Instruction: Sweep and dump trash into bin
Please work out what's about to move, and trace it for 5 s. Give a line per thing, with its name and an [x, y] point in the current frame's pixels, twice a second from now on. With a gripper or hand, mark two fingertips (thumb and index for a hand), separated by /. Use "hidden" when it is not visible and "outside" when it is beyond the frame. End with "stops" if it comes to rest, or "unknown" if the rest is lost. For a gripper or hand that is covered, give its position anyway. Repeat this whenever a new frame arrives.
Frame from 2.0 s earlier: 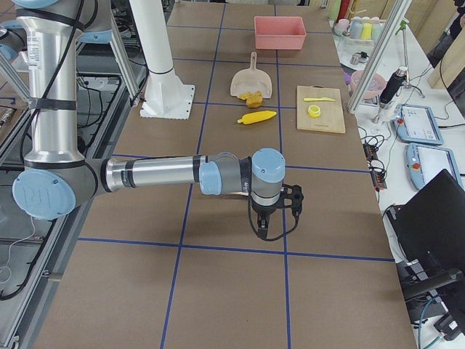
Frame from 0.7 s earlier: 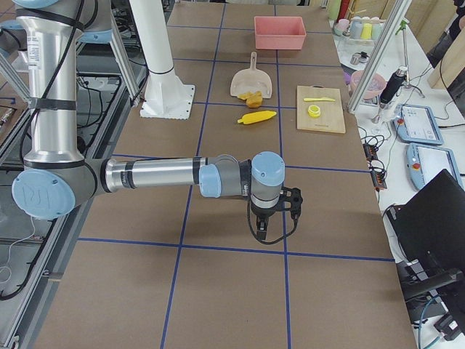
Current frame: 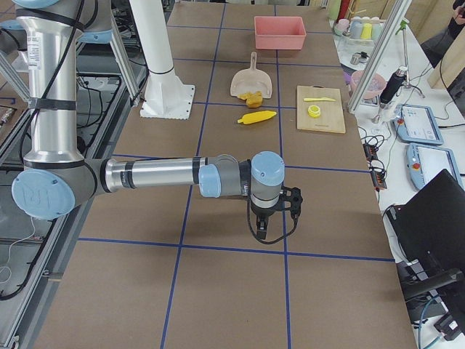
beige hand brush: hidden hidden [244, 192] [244, 192] [244, 192] [244, 192] [247, 188] [250, 184] [253, 176] [264, 148] [267, 131]
robot's left gripper: [256, 2]/[252, 7] [260, 15]/[253, 20] [257, 30]/[246, 33] [254, 40]/[240, 42] [260, 48]/[245, 50] [262, 53]/[248, 55] [262, 59]/[248, 61] [259, 63]/[245, 63] [257, 64]/[243, 64] stops
robot's right gripper: [262, 210]/[261, 234] [264, 198]/[262, 222] [257, 175]/[255, 196] [239, 172]/[239, 192] [230, 179]/[230, 198] [229, 184]/[230, 203] [229, 184]/[230, 202] [228, 190]/[229, 196] [237, 175]/[237, 180] [252, 140]/[253, 145] [248, 134]/[250, 138]

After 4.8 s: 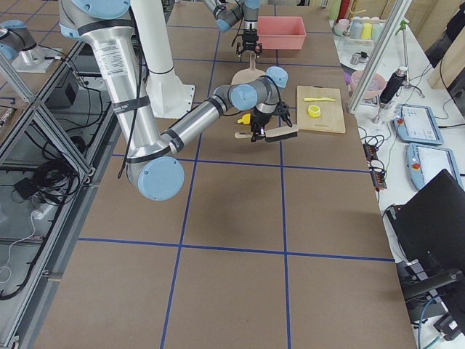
beige hand brush: [269, 134] [264, 128] [256, 125] [249, 121] [249, 115] [251, 109] [252, 103] [248, 98] [244, 94] [243, 89] [244, 83]
yellow toy corn cob: [257, 117] [257, 117] [258, 116] [258, 114] [257, 111] [256, 105] [255, 100] [254, 95] [253, 91] stops
brownish toy potato: hidden hidden hidden [254, 102] [254, 102] [255, 98] [256, 93] [256, 89] [256, 85] [257, 82] [258, 79]
robot's right gripper: [251, 136]/[252, 140] [247, 131]/[249, 135] [240, 126]/[241, 130] [232, 124]/[233, 127] [232, 117]/[233, 120] [237, 111]/[238, 115] [239, 104]/[239, 107] [234, 100]/[234, 103] [229, 93]/[228, 97] [227, 86]/[227, 90] [229, 79]/[229, 83]

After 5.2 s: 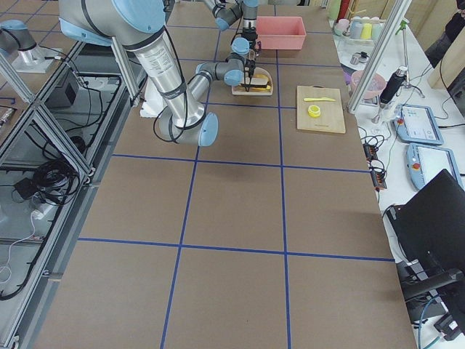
beige hand brush: [244, 81] [248, 85] [253, 89] [256, 100] [257, 129] [258, 157] [254, 175] [249, 191] [243, 207] [243, 212] [244, 216]
beige dustpan: [252, 78] [252, 78] [252, 77] [252, 77] [252, 77] [252, 77] [255, 70] [259, 61] [263, 52] [266, 37] [268, 22]
yellow toy corn cob: [253, 88] [253, 87] [253, 86] [253, 86] [252, 86] [252, 86] [255, 77] [259, 67] [263, 57] [267, 42] [270, 26]
tan toy ginger root: hidden hidden hidden hidden hidden [248, 79] [251, 71] [255, 61] [259, 52] [261, 37] [262, 22]
brownish toy potato: [259, 79] [258, 79] [258, 79] [258, 78] [258, 78] [258, 78] [261, 69] [265, 59] [269, 50] [270, 35] [270, 19]
robot's left gripper: [255, 62]/[241, 62] [255, 62]/[241, 62] [256, 63]/[242, 63] [256, 64]/[243, 64] [253, 65]/[245, 65] [252, 65]/[247, 65] [253, 64]/[248, 64] [256, 58]/[251, 58] [258, 42]/[253, 43] [257, 22]/[253, 23] [254, 4]/[250, 5]
robot's right gripper: [230, 79]/[230, 83] [232, 81]/[232, 85] [236, 84]/[235, 88] [244, 96]/[243, 99] [246, 122]/[246, 127] [241, 156]/[241, 161] [234, 177]/[234, 182] [229, 194]/[228, 199] [225, 204]/[225, 210] [221, 214]/[221, 219] [223, 216]/[222, 222]

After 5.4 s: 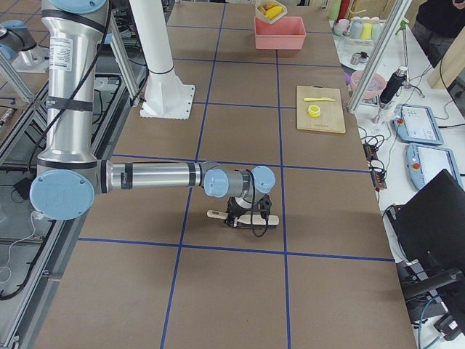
beige dustpan: [270, 9] [271, 9] [271, 8] [273, 8] [276, 8] [276, 12] [251, 47] [250, 63] [248, 74] stops
yellow toy corn cob: [273, 12] [281, 20] [290, 28] [294, 32] stops
tan toy ginger root: [264, 9] [267, 18] [270, 27] hidden hidden hidden hidden hidden hidden hidden hidden
brownish toy potato: [270, 6] [277, 16] [283, 25] [284, 30] [280, 30] stops
robot's left gripper: [251, 2]/[249, 3] outside/[248, 1] outside outside outside [263, 2]/[258, 4] [253, 38]/[248, 38] [252, 58]/[247, 58] [253, 64]/[248, 63] [253, 65]/[246, 65] [261, 54]/[247, 54]
robot's right gripper: [226, 216]/[226, 222] [227, 213]/[227, 224] [229, 210]/[228, 224] [238, 204]/[239, 225] [260, 202]/[261, 225] [272, 213]/[272, 238] [276, 215]/[272, 240] [277, 215]/[273, 240] [257, 224]/[254, 250] [253, 224]/[250, 249] [258, 218]/[255, 243]

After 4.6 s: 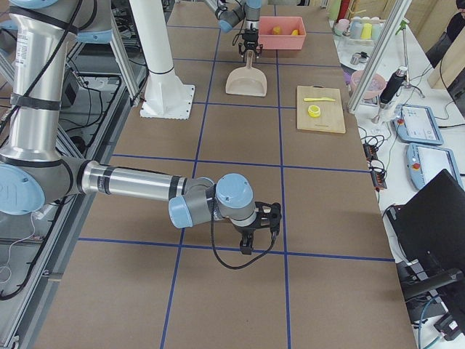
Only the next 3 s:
person's hand: outside outside outside outside [413, 30]/[409, 33] [410, 21]/[405, 23] [404, 32]/[400, 35]
robot's left gripper: [255, 65]/[245, 64] [263, 48]/[249, 49] [265, 16]/[254, 21] outside/[248, 2] outside stops
robot's right gripper: [253, 222]/[251, 248] [263, 214]/[258, 239] [266, 209]/[260, 234] [248, 220]/[246, 246] [249, 217]/[248, 243] [252, 208]/[251, 233] [250, 205]/[249, 230]

